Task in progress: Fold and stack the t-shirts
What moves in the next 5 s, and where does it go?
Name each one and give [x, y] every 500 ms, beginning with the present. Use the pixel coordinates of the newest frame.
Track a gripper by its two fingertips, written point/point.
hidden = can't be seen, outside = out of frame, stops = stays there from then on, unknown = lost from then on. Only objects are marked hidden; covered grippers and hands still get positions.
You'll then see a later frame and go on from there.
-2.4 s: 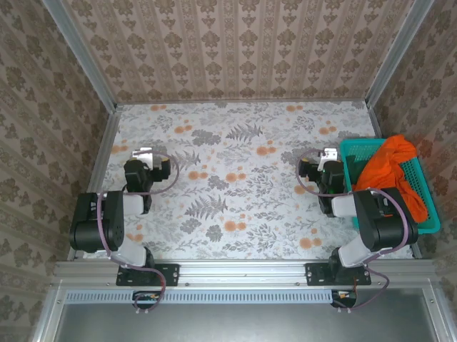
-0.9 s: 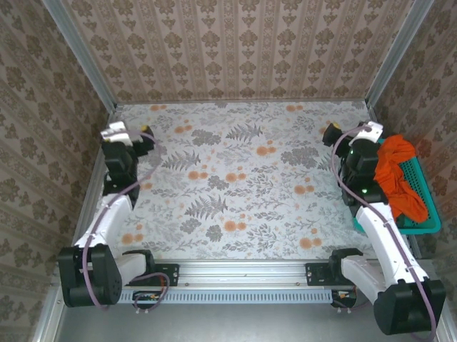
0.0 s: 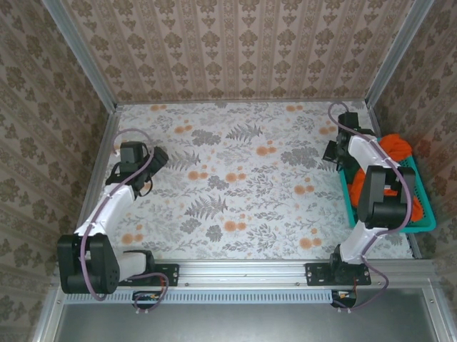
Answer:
orange t-shirt: [385, 180] [340, 158] [331, 159] [331, 160] [292, 125] [239, 110] [226, 153] [218, 178] stops
teal plastic basket: [384, 185] [342, 163] [331, 159] [331, 160] [331, 160] [331, 160] [331, 160] [331, 160] [339, 150] [353, 134] [359, 121]
dark green t-shirt: [376, 189] [334, 168] [323, 164] [322, 165] [322, 165] [322, 165] [322, 165] [322, 165] [330, 154] [345, 136] [351, 123]
robot's left gripper: [144, 171]/[160, 155] [156, 176]/[173, 163] [164, 170]/[184, 158] [191, 165]/[213, 160] [188, 146]/[214, 143] [144, 136]/[173, 125] [150, 173]/[175, 163] [182, 195]/[205, 189] [192, 199]/[209, 198] [185, 191]/[206, 191] [178, 190]/[201, 190]
robot's right gripper: [328, 158]/[340, 162] [293, 143]/[299, 143] [307, 115]/[325, 122] [319, 149]/[321, 150] [321, 82]/[322, 83] [257, 63]/[258, 64] [262, 136]/[283, 141] [288, 175]/[304, 177] [302, 167]/[305, 167] [316, 143]/[319, 142] [325, 126]/[329, 126]

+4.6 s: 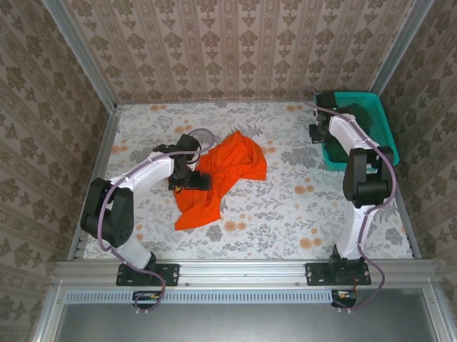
teal plastic basket: [356, 131] [360, 119] stops
dark green t-shirt: [348, 133] [352, 121] stops
robot's left gripper: [183, 188]/[205, 189] [180, 192]/[201, 191] [189, 193]/[208, 193] [189, 196]/[207, 196] [193, 197]/[202, 198] [190, 198]/[203, 199] [187, 207]/[201, 206] [193, 206]/[204, 204] [197, 209]/[202, 208] [197, 192]/[197, 192] [190, 184]/[190, 184]
robot's right gripper: [320, 139]/[323, 139] [325, 125]/[328, 125] [328, 125]/[331, 124] [326, 125]/[333, 124] [318, 108]/[337, 109] [269, 153]/[284, 157] [264, 176]/[274, 180] [262, 179]/[268, 182] [267, 181]/[267, 182] [267, 181]/[267, 181] [263, 179]/[267, 181]

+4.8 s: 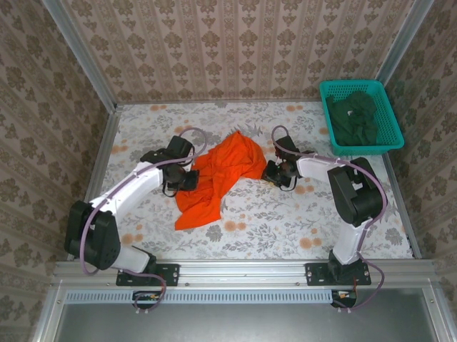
orange t-shirt: [218, 178] [218, 178] [218, 178] [218, 178] [218, 178] [217, 178] [215, 177] [215, 130] [208, 130] [205, 174] [206, 192]
robot's left gripper: [193, 186]/[193, 186] [190, 183]/[190, 183] [190, 182]/[190, 182] [189, 179]/[189, 179] [189, 180]/[189, 180] [189, 180]/[189, 180] [187, 165]/[187, 165] [159, 90]/[159, 90] [121, 63]/[121, 63] [178, 143]/[178, 143] [173, 182]/[173, 182]
robot's right gripper: [263, 179]/[268, 181] [264, 179]/[268, 182] [261, 172]/[266, 176] [261, 175]/[267, 178] [263, 177]/[269, 181] [263, 179]/[266, 180] [262, 173]/[262, 173] [300, 91]/[300, 91] [323, 70]/[323, 70] [309, 162]/[316, 167] [250, 145]/[262, 151]

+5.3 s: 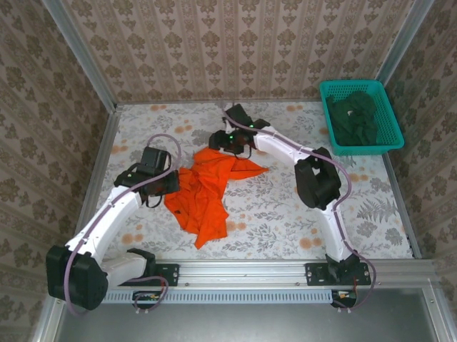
orange t-shirt: [206, 192] [206, 192] [206, 192] [206, 192] [212, 188] [226, 179] [226, 160] [238, 157] stops
robot's left gripper: [173, 183]/[173, 183] [172, 185]/[172, 185] [172, 185]/[172, 185] [172, 185]/[172, 185] [161, 152]/[161, 152] [153, 136]/[153, 136] [164, 89]/[165, 89] [175, 159]/[187, 153] [202, 181]/[207, 178] [198, 187]/[204, 185] [197, 191]/[202, 189]
robot's right gripper: [212, 147]/[224, 149] [196, 162]/[207, 159] [199, 165]/[206, 162] [203, 162]/[204, 162] [264, 101]/[265, 101] [339, 139]/[339, 140] [337, 134]/[338, 134] [332, 148]/[332, 148] [315, 160]/[316, 160] stops

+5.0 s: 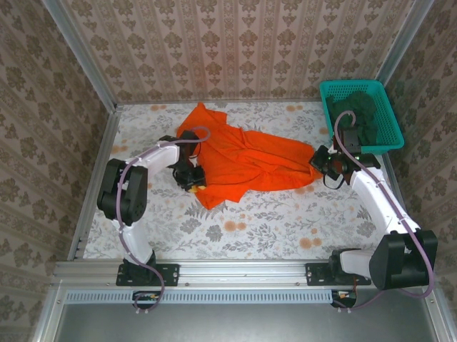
orange t-shirt: [239, 157] [239, 157] [239, 157] [239, 157] [239, 157] [239, 157] [239, 157] [240, 153] [229, 144] [232, 155] [239, 96]
robot's left gripper: [197, 191]/[202, 189] [195, 193]/[201, 192] [196, 193]/[202, 192] [196, 191]/[203, 190] [197, 192]/[202, 191] [197, 189]/[201, 188] [199, 187]/[199, 187] [199, 167]/[199, 167] [160, 128]/[160, 128] [165, 185]/[165, 185] [157, 51]/[157, 51]
robot's right gripper: [313, 162]/[314, 162] [313, 164]/[313, 164] [313, 164]/[313, 164] [313, 164]/[313, 164] [313, 164]/[313, 165] [313, 164]/[313, 164] [312, 165]/[313, 166] [312, 164]/[313, 164] [320, 136]/[320, 136] [313, 187]/[314, 188] [325, 46]/[326, 46]

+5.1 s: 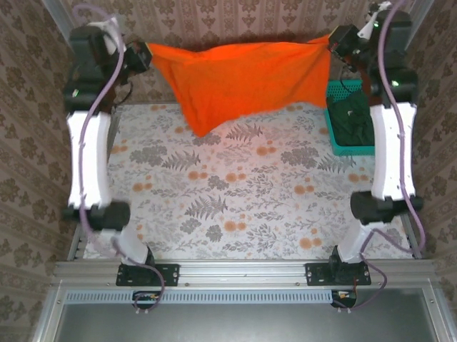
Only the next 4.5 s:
orange t-shirt: [241, 81] [237, 142] [236, 211] [237, 212] [232, 197] [228, 182] [225, 172] stops
robot's left gripper: [148, 49]/[148, 49] [172, 188]/[173, 188] [143, 178]/[160, 172] [182, 166]/[191, 164] [185, 152]/[193, 150] [177, 127]/[183, 123] [159, 103]/[172, 93] [161, 179]/[174, 171] [157, 198]/[169, 190] [161, 182]/[173, 175]
robot's right gripper: [334, 34]/[334, 35] [312, 191]/[313, 191] [314, 196]/[325, 205] [293, 163]/[299, 167] [279, 153]/[285, 156] [266, 123]/[271, 127] [264, 108]/[273, 114] [281, 107]/[293, 109] [305, 177]/[315, 182] [284, 188]/[292, 192]

